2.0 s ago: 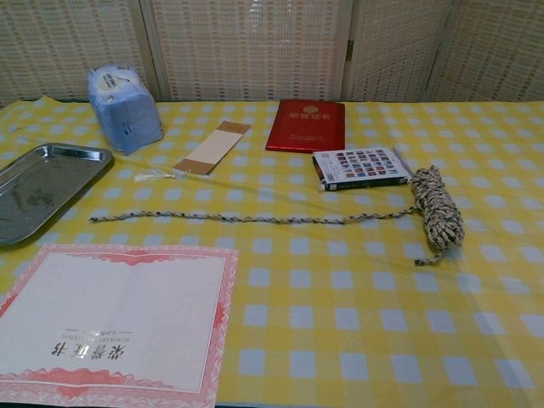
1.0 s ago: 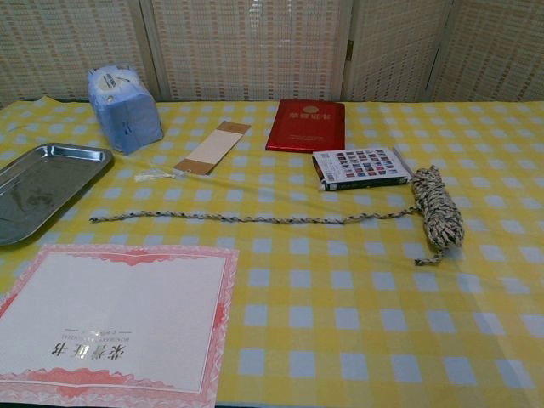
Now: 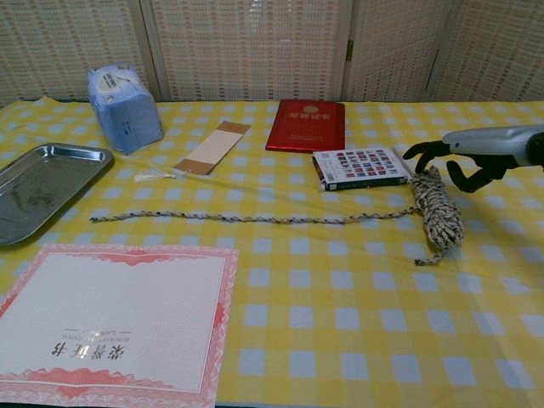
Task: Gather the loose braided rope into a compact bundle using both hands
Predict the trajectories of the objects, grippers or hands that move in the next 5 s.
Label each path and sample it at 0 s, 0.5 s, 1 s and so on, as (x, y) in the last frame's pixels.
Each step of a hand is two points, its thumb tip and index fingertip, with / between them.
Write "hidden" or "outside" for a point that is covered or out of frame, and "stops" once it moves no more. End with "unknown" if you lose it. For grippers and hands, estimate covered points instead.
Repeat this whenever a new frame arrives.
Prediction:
braided rope bundle: (374, 216) (377, 214) (396, 220) (401, 221) (401, 221) (401, 221) (399, 220) (405, 218) (397, 216) (381, 201) (377, 201)
left robot hand: outside outside outside outside outside outside outside outside (72, 190)/(93, 157) (147, 192)/(161, 172) (154, 203)/(163, 190)
right robot hand: (450, 163)/(405, 157) (451, 173)/(406, 167) (512, 199)/(459, 181) (519, 230)/(474, 173) (494, 235)/(459, 195) (483, 236)/(460, 208) (476, 235)/(460, 209) (480, 229)/(465, 204) (470, 225)/(452, 200) (449, 203)/(430, 179) (443, 203)/(424, 180)

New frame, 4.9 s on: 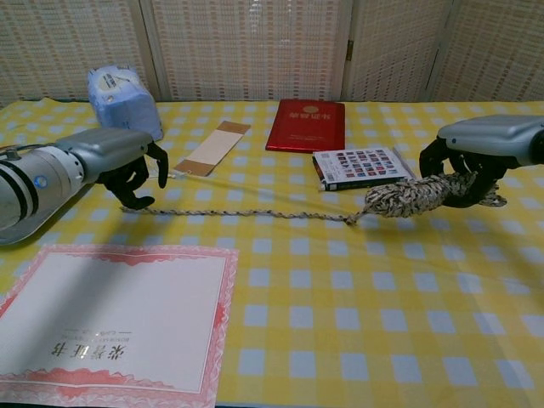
braided rope bundle: (376, 201) (381, 201) (383, 202) (383, 202) (385, 204) (384, 182) (346, 182) (315, 186) (298, 178) (282, 174) (283, 148)
left robot hand: (153, 201)/(162, 186) (159, 213)/(163, 204) (161, 214)/(164, 206) (161, 214)/(162, 209) (161, 215)/(162, 211) (152, 188)/(154, 183) (150, 140)/(152, 134) (155, 46)/(158, 44) (165, 0)/(169, 0) (176, 0)/(180, 0) (182, 0)/(187, 0)
right robot hand: (443, 202)/(424, 179) (444, 204)/(425, 181) (446, 204)/(428, 182) (446, 204)/(428, 182) (449, 207)/(429, 184) (442, 187)/(426, 161) (405, 193)/(387, 163) (370, 205)/(352, 175) (348, 197)/(333, 170) (328, 192)/(315, 166) (318, 165)/(312, 140)

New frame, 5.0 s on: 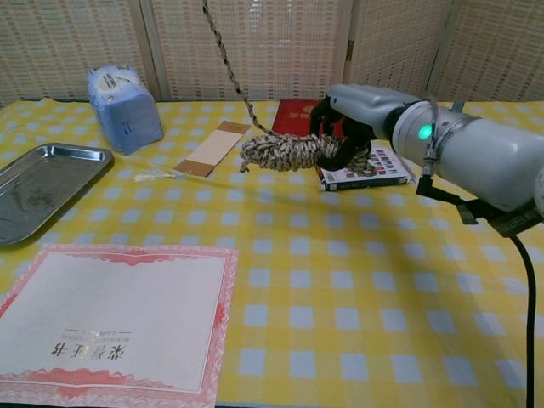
braided rope bundle: (284, 145) (287, 63) (277, 23) (272, 14) (272, 25) (241, 65) (223, 143) (221, 138) (196, 137) (176, 141) (202, 99)
left robot hand: (183, 0)/(187, 0) (143, 0)/(149, 0) (147, 72)/(155, 65) (153, 134)/(162, 125) (142, 144)/(149, 135) (126, 114)/(130, 107) (116, 29)/(119, 21) (120, 0)/(125, 0) (131, 0)/(137, 0) (152, 0)/(158, 0) (160, 2)/(167, 0)
right robot hand: (318, 162)/(313, 137) (318, 81)/(324, 53) (308, 21)/(316, 8) (302, 1)/(309, 0) (286, 10)/(293, 0) (269, 87)/(268, 40) (268, 169)/(254, 129) (261, 160)/(255, 125) (237, 162)/(231, 127) (217, 168)/(211, 132) (229, 127)/(234, 94)

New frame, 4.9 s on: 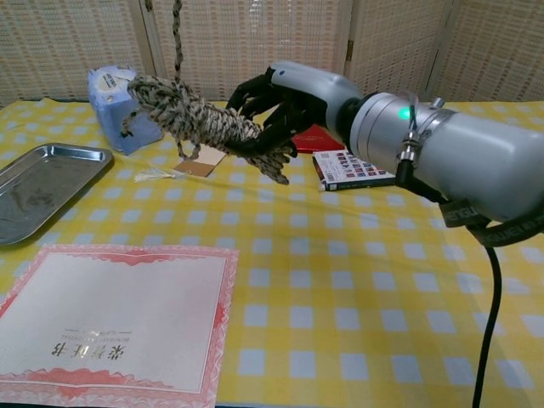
braided rope bundle: (195, 118) (221, 45) (238, 30) (203, 70) (198, 124) (201, 145) (200, 109) (195, 84) (200, 74) (230, 68) (269, 57)
left robot hand: (162, 0)/(167, 0) (156, 9)/(165, 2) (155, 99)/(162, 90) (145, 96)/(151, 87) (147, 74)/(152, 65) (151, 56)/(155, 48) (152, 59)/(156, 51) (150, 67)/(157, 62) (143, 71)/(161, 57) (109, 73)/(132, 12) (41, 85)/(57, 14)
right robot hand: (227, 145)/(227, 111) (236, 76)/(253, 45) (231, 26)/(246, 0) (231, 97)/(235, 55) (233, 151)/(230, 110) (231, 166)/(229, 132) (216, 131)/(227, 102) (206, 105)/(223, 78) (213, 93)/(232, 66) (247, 87)/(263, 58) (290, 77)/(303, 40)

